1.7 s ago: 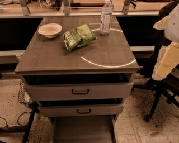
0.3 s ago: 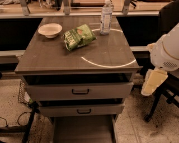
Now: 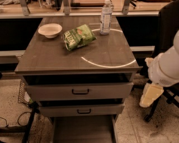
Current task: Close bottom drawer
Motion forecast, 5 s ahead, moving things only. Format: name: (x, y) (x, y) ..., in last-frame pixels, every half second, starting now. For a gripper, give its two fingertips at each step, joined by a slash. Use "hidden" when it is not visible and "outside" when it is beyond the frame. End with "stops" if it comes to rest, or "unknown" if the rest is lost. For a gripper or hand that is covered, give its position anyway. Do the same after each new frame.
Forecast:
white gripper with yellow padded fingers: (146, 60)/(143, 106) (143, 82)/(140, 126) (138, 100)/(134, 142) (138, 101)/(133, 142) (139, 111)/(135, 142) (139, 124)/(137, 142) outside outside outside outside outside

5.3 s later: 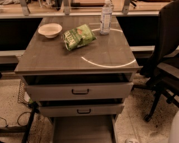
gray drawer with black handle: (84, 133) (84, 133) (84, 133) (84, 133) (84, 132) (84, 129) (84, 127) (84, 123) (84, 120) (84, 117) (84, 117)
white gripper with yellow padded fingers: outside outside outside outside outside outside outside (114, 136)/(109, 141) (115, 130)/(108, 136) (115, 128)/(108, 134) (112, 125)/(106, 131)

